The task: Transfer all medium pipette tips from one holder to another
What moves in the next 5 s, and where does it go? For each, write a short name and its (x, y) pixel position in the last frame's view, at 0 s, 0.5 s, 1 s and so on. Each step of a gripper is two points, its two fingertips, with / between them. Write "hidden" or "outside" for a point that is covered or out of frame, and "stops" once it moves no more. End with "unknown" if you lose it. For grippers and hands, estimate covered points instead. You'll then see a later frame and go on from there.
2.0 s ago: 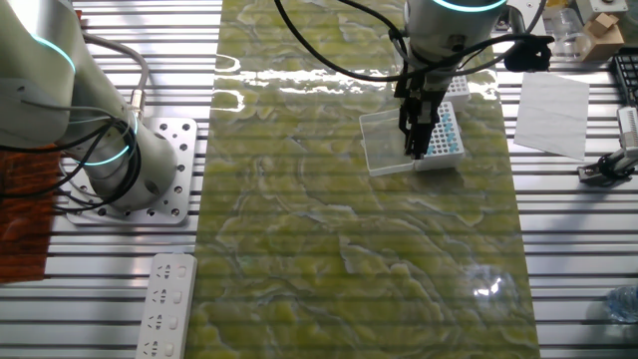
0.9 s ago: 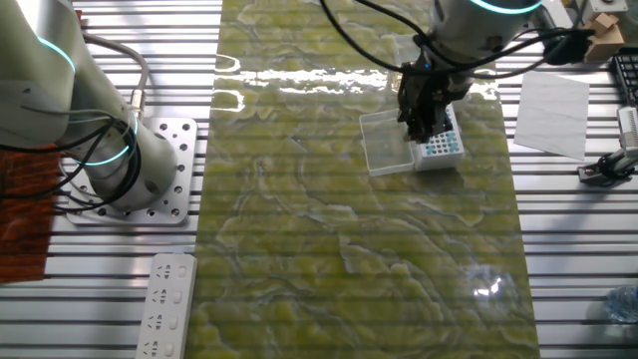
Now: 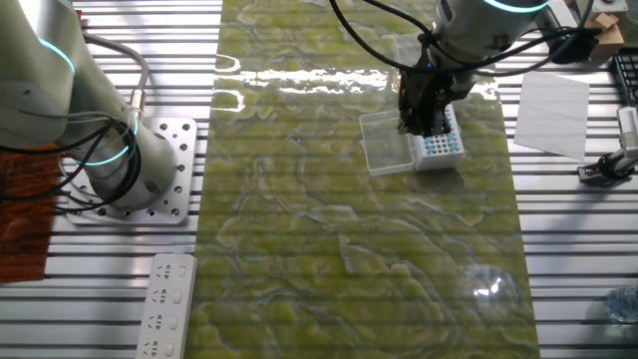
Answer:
gripper: (404, 130)/(404, 130) (405, 130)/(405, 130) (405, 130)/(405, 130) (405, 130)/(405, 130) (406, 130)/(406, 130) (419, 116)/(419, 116) (437, 91)/(440, 96) (442, 84)/(445, 92) (441, 87)/(446, 95) (442, 95)/(444, 98) (443, 97)/(444, 99)

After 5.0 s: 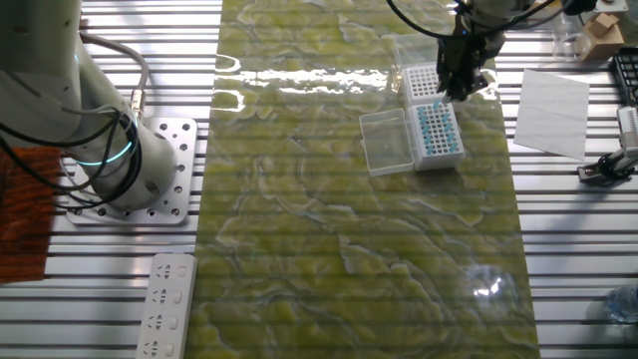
blue pipette tip: (437, 104) (437, 105) (436, 105) (436, 105) (439, 97) (441, 90) (445, 77) (434, 75) (427, 78) stops
gripper: (443, 97)/(444, 99) (439, 95)/(443, 103) (435, 98)/(439, 106) (434, 100)/(438, 107) (435, 104)/(437, 106) (440, 90)/(442, 92) (453, 64)/(454, 66) (437, 68)/(438, 71) (431, 73)/(433, 75) stops

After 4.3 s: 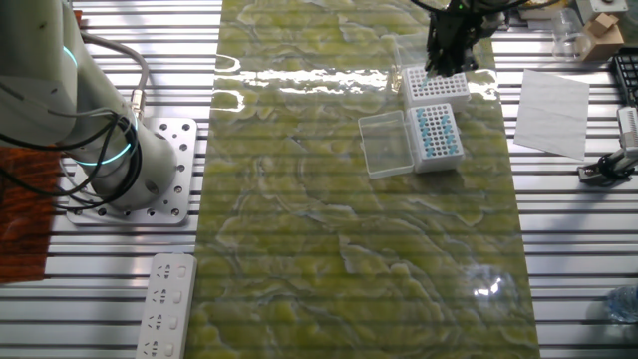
blue pipette tip: (426, 79) (426, 79) (426, 79) (427, 80) (427, 80) (426, 80) (424, 81) (422, 83) (420, 85) (417, 88) (416, 90)
gripper: (430, 73)/(431, 75) (431, 73)/(432, 75) (432, 74)/(433, 77) (432, 74)/(433, 77) (432, 75)/(432, 77) (430, 75)/(431, 78) (429, 76)/(430, 78) (427, 78)/(428, 80) (425, 80)/(426, 82) (421, 83)/(422, 85) (418, 83)/(427, 98)

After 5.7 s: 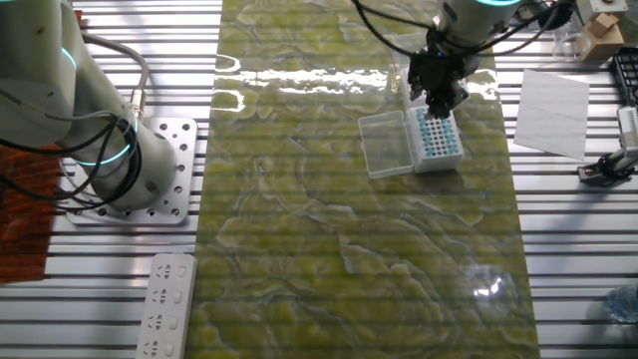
blue pipette tip: (420, 114) (420, 114) (420, 114) (420, 114) (420, 115) (421, 108) (428, 91) (429, 74) (421, 69) stops
gripper: (416, 101)/(427, 116) (415, 102)/(427, 117) (416, 105)/(425, 115) (418, 110)/(424, 116) (421, 111)/(423, 114) (423, 101)/(426, 103) (430, 85)/(432, 88) (432, 65)/(434, 67) (426, 62)/(428, 64) (424, 64)/(425, 66) (424, 66)/(425, 69)

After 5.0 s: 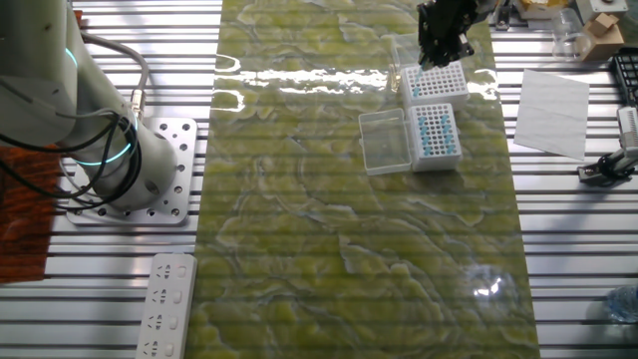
blue pipette tip: (419, 72) (418, 74) (417, 77) (416, 80) (415, 84) hidden hidden hidden hidden hidden hidden
blue pipette tip: (421, 121) (421, 121) (421, 121) (421, 121) (421, 121) (421, 121) (421, 121) (421, 121) (421, 121) (422, 115) (426, 100)
gripper: (424, 66)/(425, 69) (423, 67)/(424, 70) (421, 69)/(423, 71) (420, 70)/(422, 73) (418, 70)/(429, 83) (421, 92)/(429, 100) (418, 108)/(426, 115) (418, 115)/(426, 121) (419, 118)/(427, 124) (422, 118)/(425, 120) (427, 101)/(430, 103)

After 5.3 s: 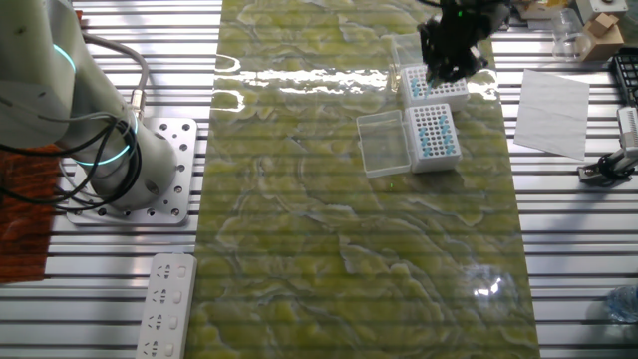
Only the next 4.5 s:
blue pipette tip: (428, 91) (424, 74) (420, 61) (417, 58) (416, 60) (416, 61) stops
gripper: (432, 81)/(434, 83) (428, 60)/(430, 62) (425, 51)/(426, 54) (423, 52)/(424, 54) (421, 54)/(422, 57) stops

